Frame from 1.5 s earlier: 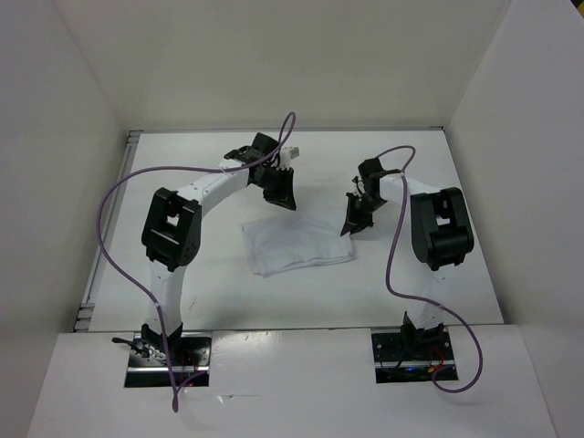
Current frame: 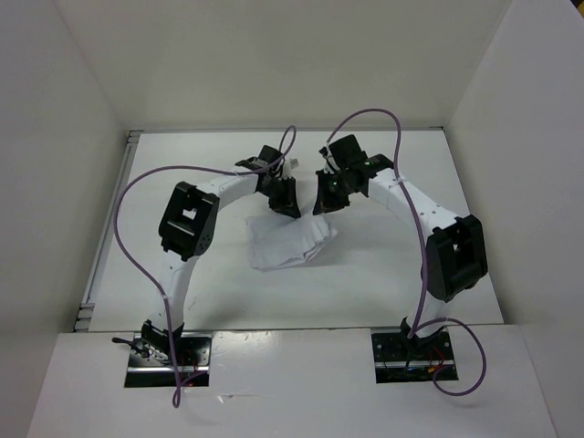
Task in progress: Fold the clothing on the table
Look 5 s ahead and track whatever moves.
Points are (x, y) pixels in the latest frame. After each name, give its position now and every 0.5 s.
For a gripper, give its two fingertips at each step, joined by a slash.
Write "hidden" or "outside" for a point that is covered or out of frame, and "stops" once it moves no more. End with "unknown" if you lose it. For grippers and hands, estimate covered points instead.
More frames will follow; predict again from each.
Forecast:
white folded garment: (289, 240) (288, 240) (284, 241) (280, 242) (278, 242) (278, 242) (278, 242) (278, 242) (275, 245) stops
robot's left gripper: (297, 216)/(299, 216) (246, 192)/(246, 192) (242, 236)/(242, 236) (250, 243)/(250, 243) (252, 244)/(252, 244) (252, 244)/(252, 244) (248, 241)/(248, 241) (247, 242)/(247, 242) (243, 228)/(243, 228) (246, 193)/(246, 193) (249, 223)/(249, 223)
robot's right gripper: (315, 213)/(315, 213) (317, 214)/(317, 214) (308, 220)/(308, 220) (282, 229)/(282, 229) (269, 236)/(269, 236) (248, 242)/(257, 239) (268, 206)/(268, 206) (273, 217)/(273, 217) (253, 225)/(253, 225) (259, 215)/(259, 215) (270, 252)/(270, 252)

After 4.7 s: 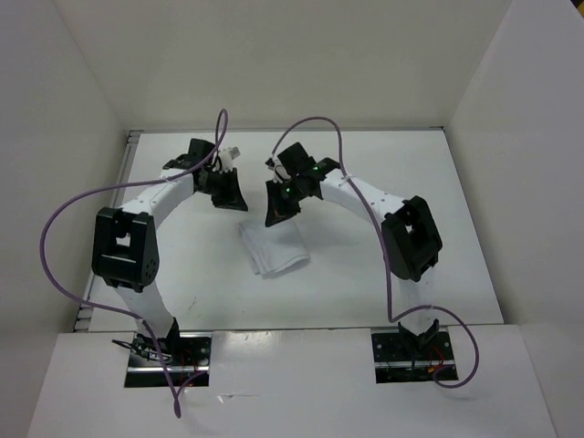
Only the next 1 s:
robot's left gripper: (247, 209)/(247, 209) (248, 229)/(248, 229) (247, 231)/(247, 231)
robot's right gripper: (266, 226)/(266, 226) (265, 255)/(265, 255) (262, 272)/(262, 272)

